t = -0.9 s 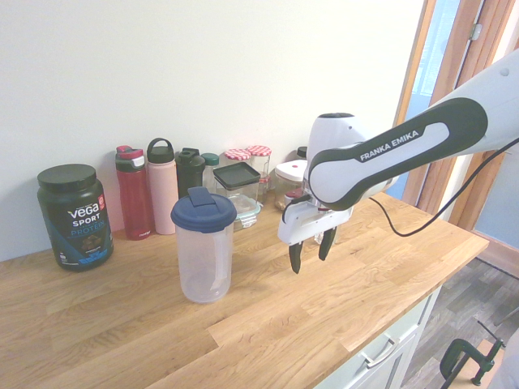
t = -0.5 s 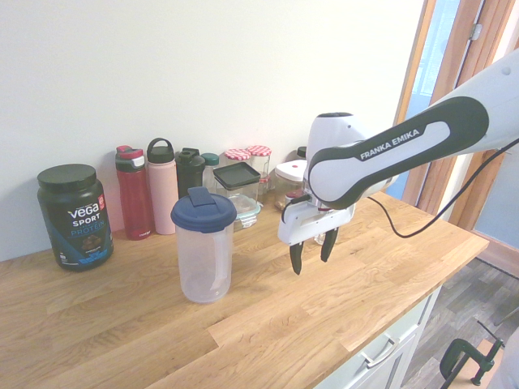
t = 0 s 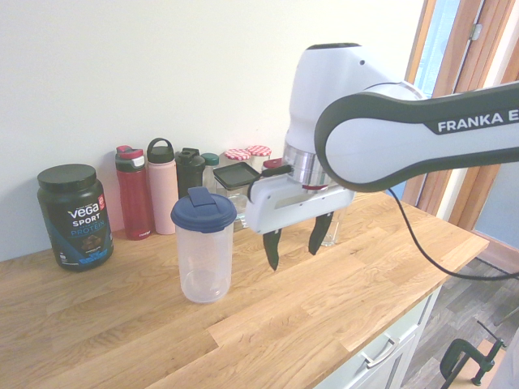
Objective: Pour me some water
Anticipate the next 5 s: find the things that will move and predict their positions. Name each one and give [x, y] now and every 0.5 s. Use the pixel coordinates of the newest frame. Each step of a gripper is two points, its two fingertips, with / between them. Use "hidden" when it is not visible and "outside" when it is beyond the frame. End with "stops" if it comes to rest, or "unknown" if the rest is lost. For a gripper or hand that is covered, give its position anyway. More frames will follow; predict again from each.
clear pitcher with blue lid: [204, 246] [204, 246] [204, 246] [204, 246] [204, 246] [203, 246] [219, 231] [257, 221] [304, 221] [335, 214] [355, 201]
robot gripper: [275, 269]/[313, 254] [225, 276]/[267, 260] [195, 272]/[238, 258] [195, 264]/[233, 253] [200, 263]/[229, 255] [207, 263]/[225, 256] [229, 245]/[244, 238] [273, 231]/[285, 224] [326, 226]/[334, 219] [359, 213]/[363, 206] [379, 195]/[380, 189]

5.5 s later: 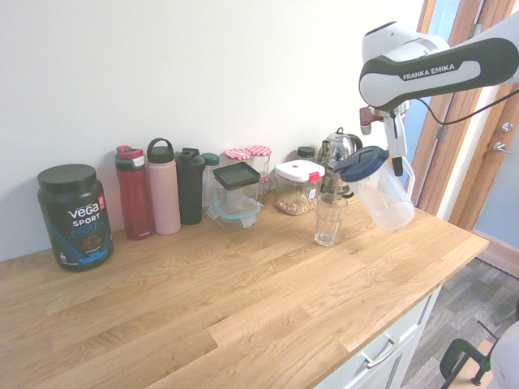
clear pitcher with blue lid: [376, 187] [382, 193] [385, 191] [384, 191] [383, 192] [380, 194] [329, 210] [255, 232] [217, 244] [203, 251] [199, 252]
robot gripper: [399, 176]/[397, 171] [400, 180]/[398, 174] [403, 178]/[402, 172] [403, 184]/[404, 179] [401, 191]/[405, 186] [399, 199]/[406, 195] [354, 222]/[363, 217] [275, 248]/[288, 240] [229, 260]/[245, 251] [211, 265]/[226, 258] [206, 273]/[225, 264]

